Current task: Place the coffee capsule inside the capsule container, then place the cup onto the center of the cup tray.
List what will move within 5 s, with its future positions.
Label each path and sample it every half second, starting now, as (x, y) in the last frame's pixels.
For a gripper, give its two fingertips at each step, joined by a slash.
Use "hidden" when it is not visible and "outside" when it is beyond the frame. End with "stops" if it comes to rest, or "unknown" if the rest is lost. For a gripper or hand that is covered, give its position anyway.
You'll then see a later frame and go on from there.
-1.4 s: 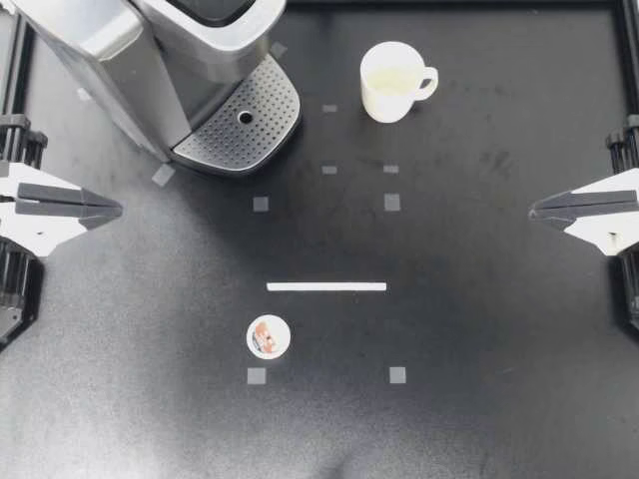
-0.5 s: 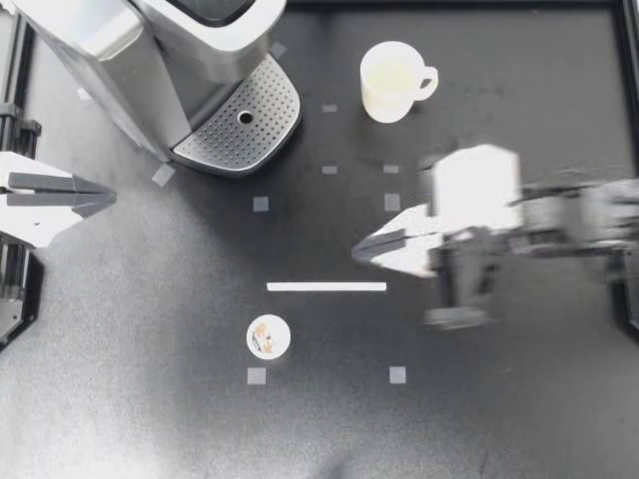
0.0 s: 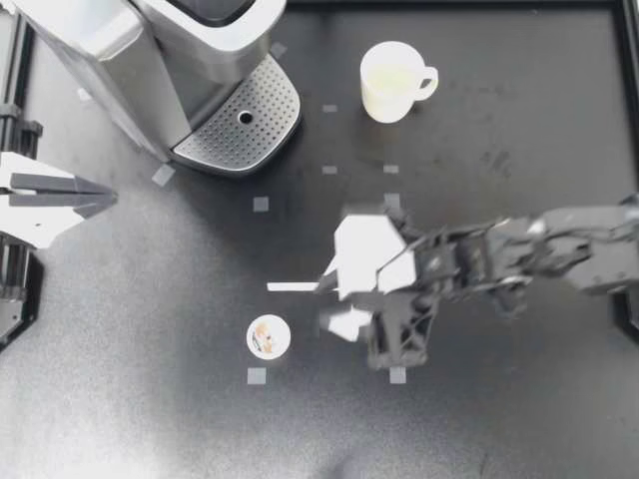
white coffee capsule with red label: (269, 337) (269, 337) (269, 337) (269, 337) (269, 337) hidden hidden (306, 291) (366, 241) (404, 205) (405, 205)
robot's left gripper: (107, 196)/(106, 202) (110, 199)/(109, 205) (110, 199)/(109, 205) (110, 199)/(109, 205) (110, 200)/(110, 206) (109, 201)/(108, 207) (125, 209)/(125, 215) (197, 183)/(197, 189) (234, 106)/(235, 112) (253, 83)/(254, 87) (247, 77)/(248, 81)
robot's right gripper: (322, 328)/(319, 280) (312, 359)/(309, 281) (297, 369)/(293, 293) (287, 374)/(284, 299) (277, 377)/(273, 302) (267, 376)/(264, 305) (265, 357)/(263, 312) (311, 317)/(316, 270) (370, 246)/(377, 201) (412, 226)/(419, 181) (411, 226)/(419, 181)

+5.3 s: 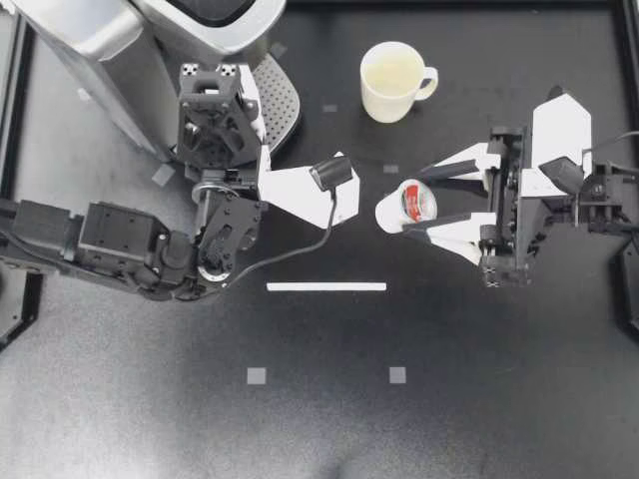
white coffee capsule with red label: (405, 206) (404, 206) (403, 207) (402, 207) (402, 207) (398, 205) (387, 179) (348, 108) (292, 15) (265, 13) (255, 18)
silver and black coffee machine lid: (214, 19) (211, 16) (208, 13) (206, 12) (204, 11) (188, 7) (178, 5) stops
robot's left gripper: (244, 60)/(245, 64) (240, 47)/(241, 50) (220, 8)/(222, 12) outside outside outside outside outside outside stops
robot's right gripper: (412, 226)/(419, 181) (411, 226)/(418, 181) (408, 226)/(416, 182) (407, 226)/(416, 183) (407, 226)/(416, 184) (404, 223)/(413, 180) (397, 215)/(406, 172) (377, 85)/(394, 33) (291, 33)/outside (263, 26)/outside (252, 36)/outside

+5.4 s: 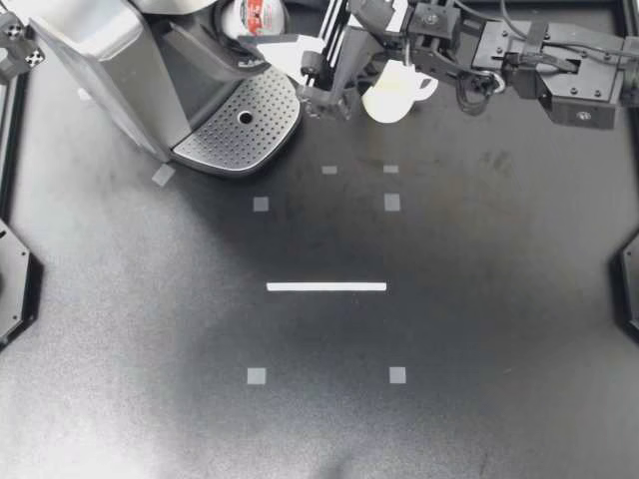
white coffee capsule with red label: (252, 20) (249, 21) (247, 21) (245, 22) (237, 18) hidden hidden hidden hidden hidden hidden
silver and black coffee machine lid: (177, 5) (177, 5) (177, 5) (177, 5) (183, 7) (198, 12) (206, 14) (209, 17) stops
robot's left gripper: outside outside outside outside outside outside outside (220, 21)/(222, 25) outside (163, 61)/(166, 66) (173, 140)/(175, 146)
robot's right gripper: (249, 37)/outside (240, 50)/outside (294, 85)/(321, 2) (389, 94)/(399, 54) (397, 90)/(407, 51) (398, 89)/(407, 50) (399, 93)/(408, 54) (401, 99)/(410, 60) (423, 74)/(436, 40) (453, 63)/(463, 25) (454, 65)/(460, 20)

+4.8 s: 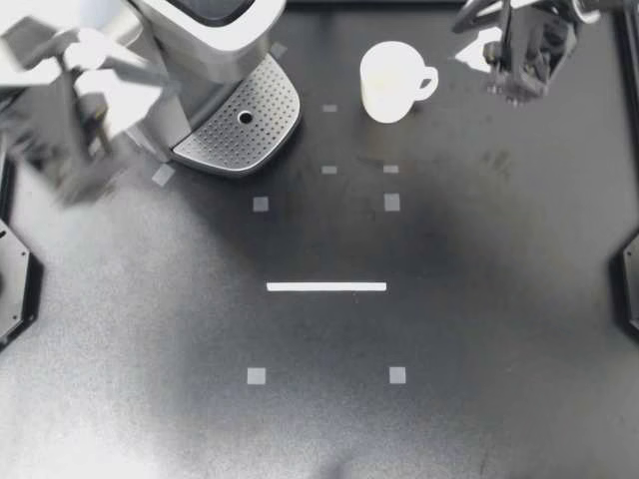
cream cup with handle: (394, 82) (394, 82) (394, 82) (394, 82) (392, 88) (390, 94) (326, 99) (280, 94) (265, 93) (255, 94) (251, 95)
robot's left gripper: (167, 93)/(169, 98) (155, 155)/(156, 161) (151, 161)/(152, 167) (150, 164)/(150, 171) (148, 163)/(148, 170) (147, 161)/(148, 168) (142, 168)/(142, 175) (135, 172)/(136, 179) stops
robot's right gripper: (451, 64)/(461, 20) (450, 78)/(453, 29) (445, 92)/(447, 46) (435, 91)/(438, 46) (432, 94)/(434, 55) (431, 92)/(432, 83) (370, 106)/(370, 97) (319, 94)/(320, 86) (302, 93)/(303, 84) (293, 94)/(295, 85) (283, 114)/(287, 80)

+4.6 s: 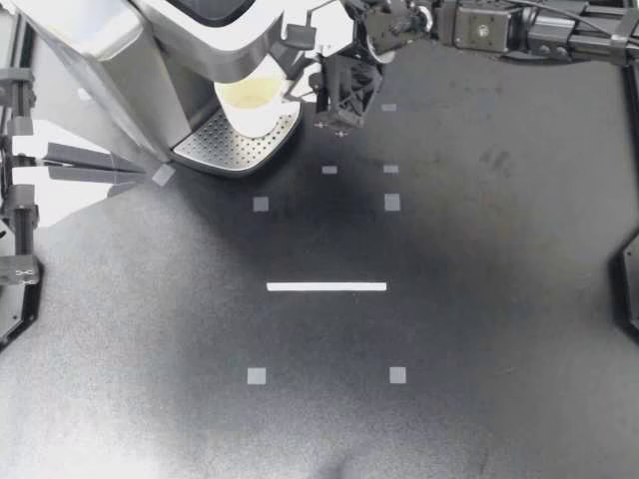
robot's left gripper: (136, 174)/(137, 181) (137, 175)/(137, 181) (127, 92)/(129, 98) outside outside outside outside outside outside stops
robot's right gripper: (292, 93)/(293, 85) (281, 125)/(286, 74) (312, 119)/(317, 65) (366, 128)/(377, 78) (374, 161)/(376, 144) (385, 156)/(387, 138) (385, 153)/(387, 134) (391, 150)/(393, 132) (399, 145)/(401, 126) (398, 150)/(400, 131) (400, 154)/(402, 135)

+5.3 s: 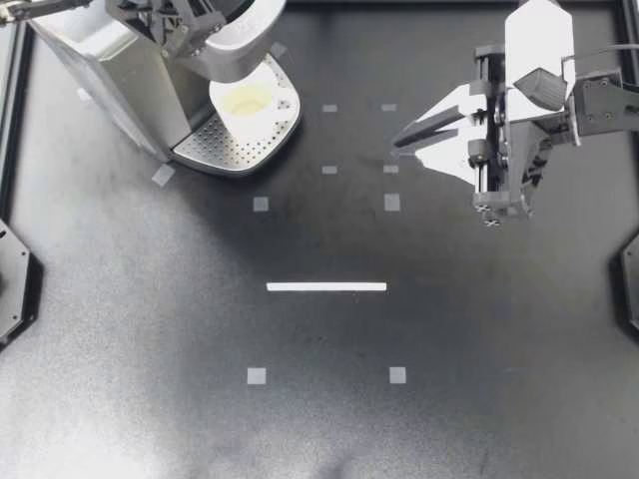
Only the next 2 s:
robot's left gripper: outside outside outside (232, 125)/(233, 132) (209, 155)/(208, 161)
robot's right gripper: (400, 154)/(402, 135) (401, 153)/(403, 134) (405, 148)/(407, 129) (406, 160)/(409, 140) (422, 176)/(425, 154)

